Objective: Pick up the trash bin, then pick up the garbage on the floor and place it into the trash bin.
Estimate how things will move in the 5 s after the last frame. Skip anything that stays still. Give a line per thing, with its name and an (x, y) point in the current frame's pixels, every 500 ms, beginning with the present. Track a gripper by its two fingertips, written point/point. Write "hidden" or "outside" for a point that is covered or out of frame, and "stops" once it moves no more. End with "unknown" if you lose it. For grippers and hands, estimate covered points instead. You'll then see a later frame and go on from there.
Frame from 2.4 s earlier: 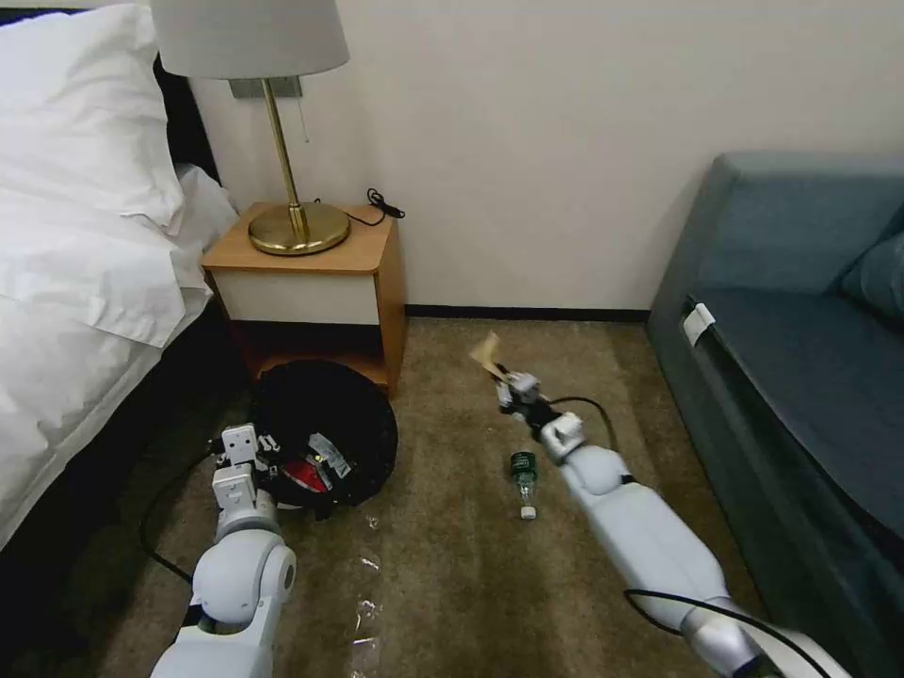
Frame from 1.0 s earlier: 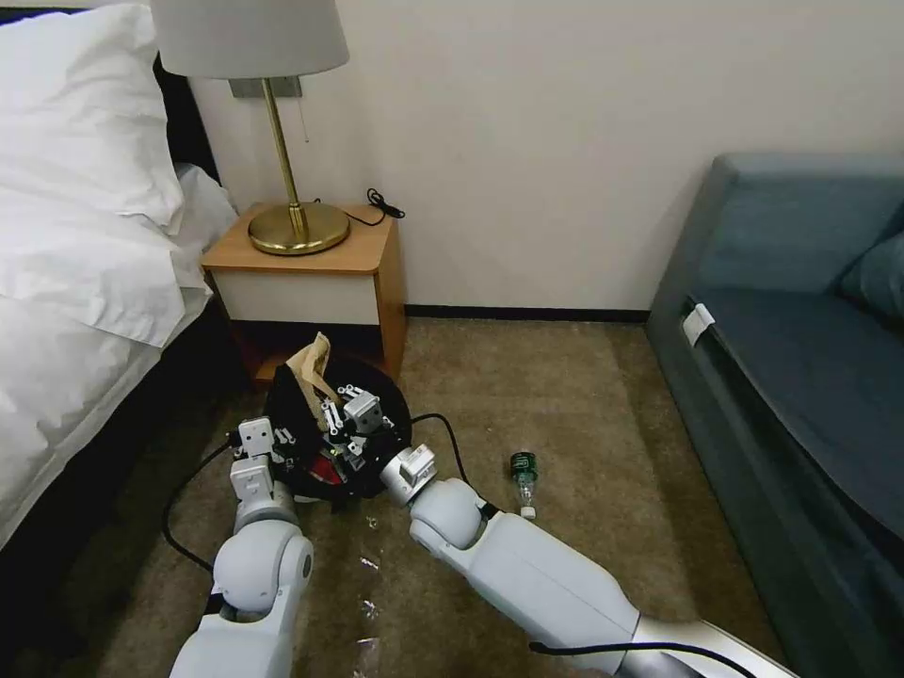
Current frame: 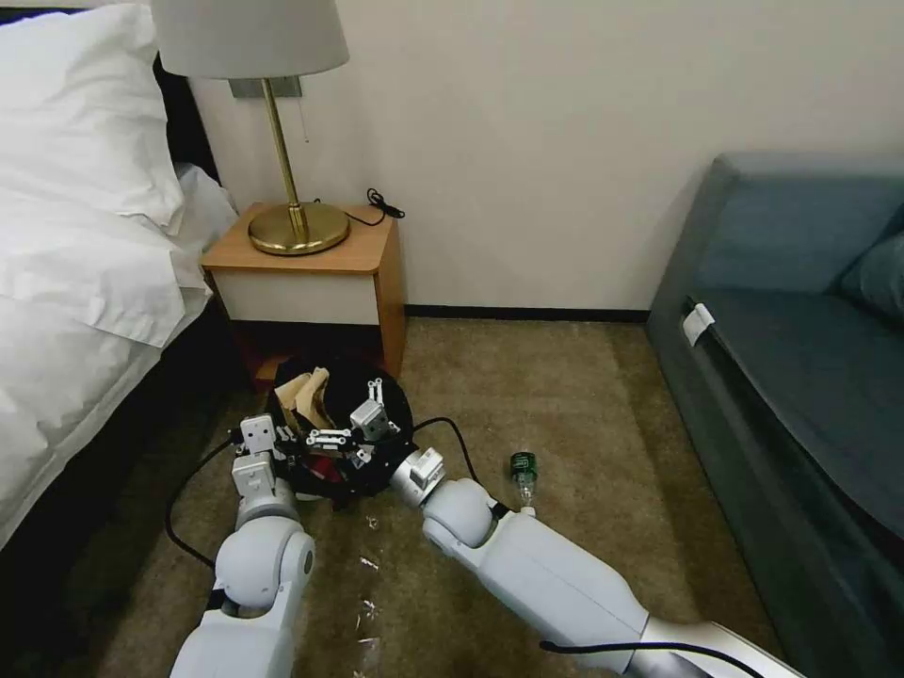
crumpled brown paper: (304, 400) (321, 421) (339, 422) (333, 422) (328, 422) (322, 422) (317, 424) (319, 424) (322, 426) stops
robot's right gripper: (343, 369)/(292, 410) (353, 391)/(313, 438) (375, 364)/(339, 407) (358, 353)/(333, 406) (343, 361)/(340, 420) (340, 330)/(348, 388) (419, 237)/(379, 274) (528, 347)/(484, 359) (522, 414)/(476, 413) (535, 458)/(489, 456) (547, 463)/(503, 457)

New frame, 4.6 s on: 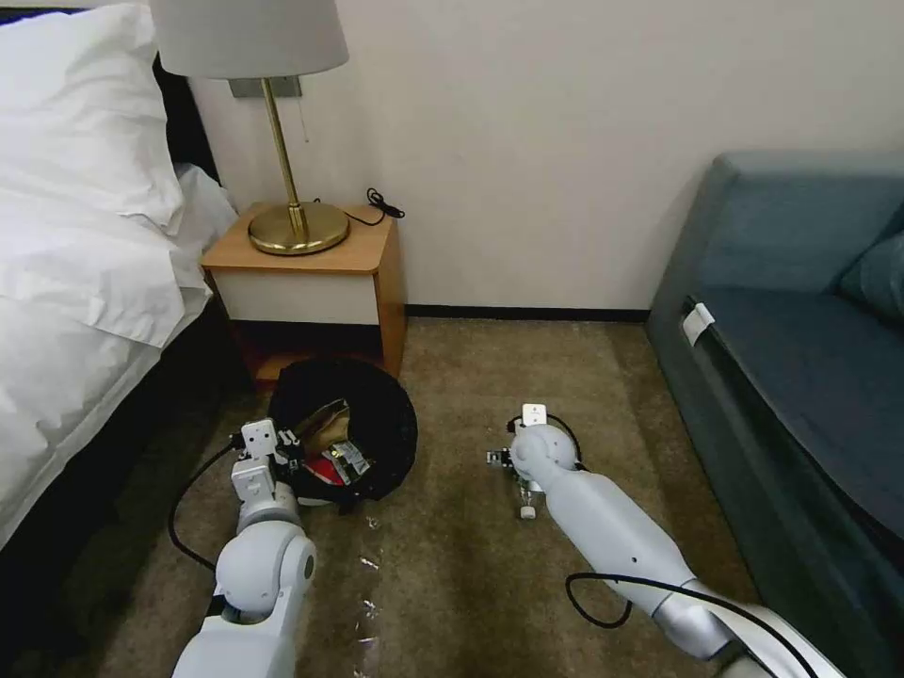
crumpled brown paper: (325, 428) (322, 434) (318, 438) (316, 439) (315, 438) (315, 436) (319, 436) (328, 434) (340, 434) (345, 429) (351, 425)
plastic bottle with green label: (524, 482) (524, 482) (524, 482) (524, 482) (526, 480) (533, 476) (504, 394) (390, 314) (347, 340) (342, 372) (337, 403)
robot's right gripper: (541, 460)/(496, 457) (546, 462)/(502, 456) (548, 463)/(505, 459) (544, 468)/(504, 467) (534, 470)/(514, 468) (533, 464)/(525, 464) (510, 389)/(502, 388) (388, 300)/(378, 300) (351, 326)/(340, 326) (369, 348)/(334, 353) (393, 333)/(334, 338)

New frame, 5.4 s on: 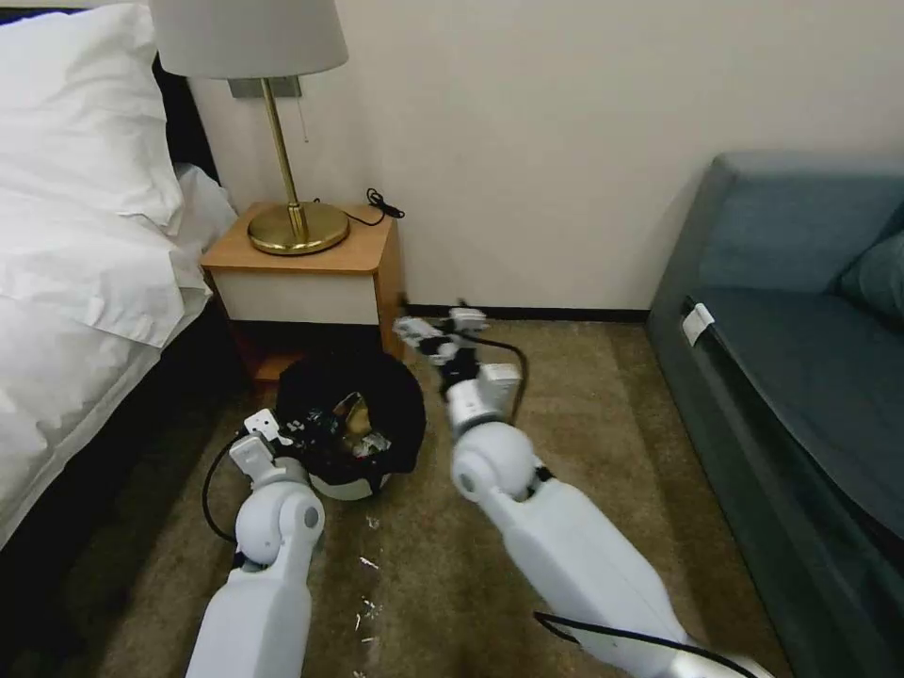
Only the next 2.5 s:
crumpled brown paper: (355, 421) (349, 429) (341, 433) stops
robot's left gripper: (287, 421)/(289, 420) (285, 436)/(289, 432) (224, 400)/(261, 387) (242, 355)/(301, 360) (248, 360)/(306, 367) (247, 362)/(305, 368)
robot's right gripper: (466, 301)/(409, 295) (610, 328)/(556, 310) (666, 341)/(604, 331) (696, 382)/(632, 376) (700, 388)/(635, 383) (701, 388)/(636, 383)

